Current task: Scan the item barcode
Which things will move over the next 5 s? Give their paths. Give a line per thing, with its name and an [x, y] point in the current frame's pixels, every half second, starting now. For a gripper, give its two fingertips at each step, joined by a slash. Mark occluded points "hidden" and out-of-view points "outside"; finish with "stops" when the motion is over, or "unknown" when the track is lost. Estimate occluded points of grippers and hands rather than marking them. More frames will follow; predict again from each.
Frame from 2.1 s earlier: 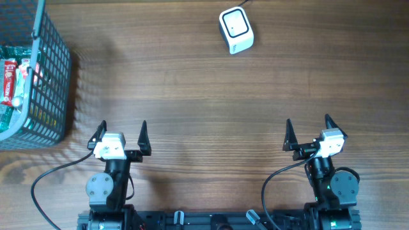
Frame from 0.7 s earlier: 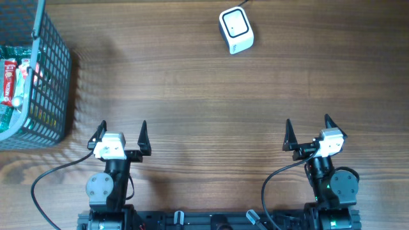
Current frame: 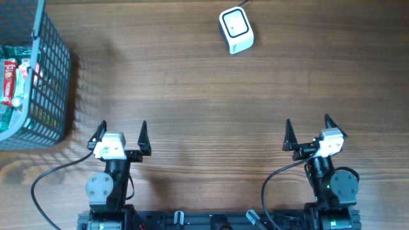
robot's left gripper: [107, 121]/[142, 122] [107, 121]/[142, 122] [97, 111]/[138, 116] [45, 31]/[101, 33] [19, 21]/[66, 6] outside outside [9, 120]/[31, 98] [19, 113]/[34, 99] [22, 111]/[34, 100] outside/[5, 81]

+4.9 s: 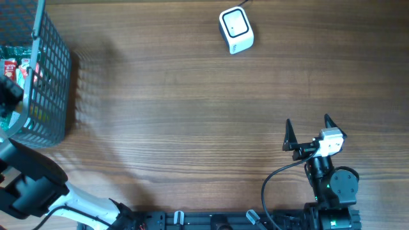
small yellow bottle with silver cap: [27, 107] hidden hidden [243, 89] hidden hidden hidden [272, 109] stops
robot's left gripper: [18, 104]/[25, 96] outside [105, 38]/[115, 34] [238, 73]/[248, 73] [267, 88]/[276, 88] [267, 97]/[287, 99] [262, 52]/[299, 56] outside outside [9, 78]/[37, 60] [24, 82]/[48, 66]

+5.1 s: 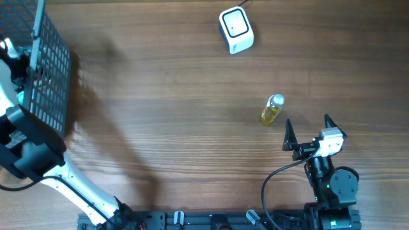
jar with green lid: [39, 75] [39, 75] [1, 43] [89, 52] [185, 82] hidden hidden [237, 118] stops
small pink tissue pack: hidden hidden hidden [6, 24] hidden hidden hidden [237, 115] stops
robot's left gripper: [28, 84]/[50, 69] [33, 81]/[47, 72] outside [75, 43]/[95, 37] [207, 95]/[223, 98] [227, 103]/[242, 107] [226, 108]/[253, 118] [216, 86]/[248, 93] [220, 101]/[247, 111] [229, 110]/[246, 118] [227, 103]/[241, 109]

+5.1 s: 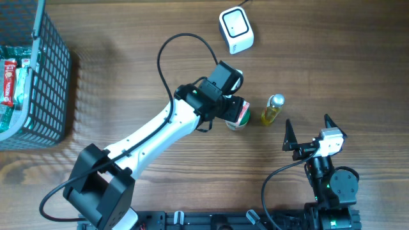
jar with green lid: [238, 118] hidden [240, 117] [245, 120] [253, 126] stops
small pink tissue pack: [239, 112] [242, 111] [236, 95] [234, 103] [233, 120] [229, 119] hidden [223, 122] stops
robot's left gripper: [222, 102]/[240, 108] [230, 111]/[248, 122] [233, 112]/[241, 116] [215, 107]/[223, 110] [230, 123]/[238, 127] [219, 121]/[228, 124] [208, 118]/[235, 127] outside outside outside/[21, 80] [9, 85]/[38, 83]

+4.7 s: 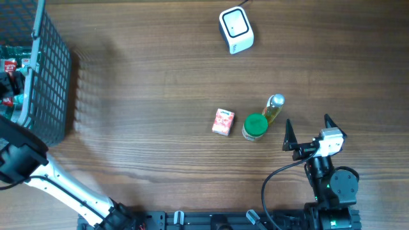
flat green 3M package: [15, 89] [15, 89] [15, 89] [2, 81] [21, 54] [135, 76] [146, 96] [158, 116] [162, 125] stops
red Nescafe sachet: [8, 83] [11, 84] [14, 86] hidden [3, 43] [128, 75] [144, 98] [160, 121] [167, 130] stops
pale mint packet: [22, 86] [22, 86] [22, 86] hidden hidden hidden hidden [149, 119] stops
robot's left gripper: [0, 90]/[30, 84] [13, 87]/[42, 85] [21, 88]/[31, 87] outside outside [146, 78]/[150, 78] [154, 113]/[184, 118] [127, 84]/[161, 80] [105, 85]/[139, 77] stops

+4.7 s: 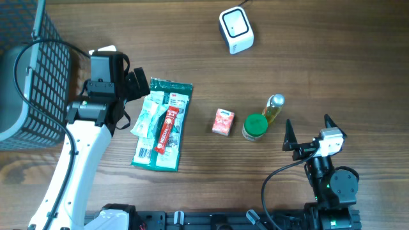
robot's right gripper: [288, 120]/[323, 116] [288, 120]/[323, 116] [288, 120]/[323, 116] [288, 120]/[323, 116] [288, 120]/[323, 116] [282, 124]/[315, 118] [311, 111]/[352, 109] [280, 93]/[308, 101] [269, 94]/[298, 105] [262, 97]/[288, 105] [262, 100]/[283, 106]

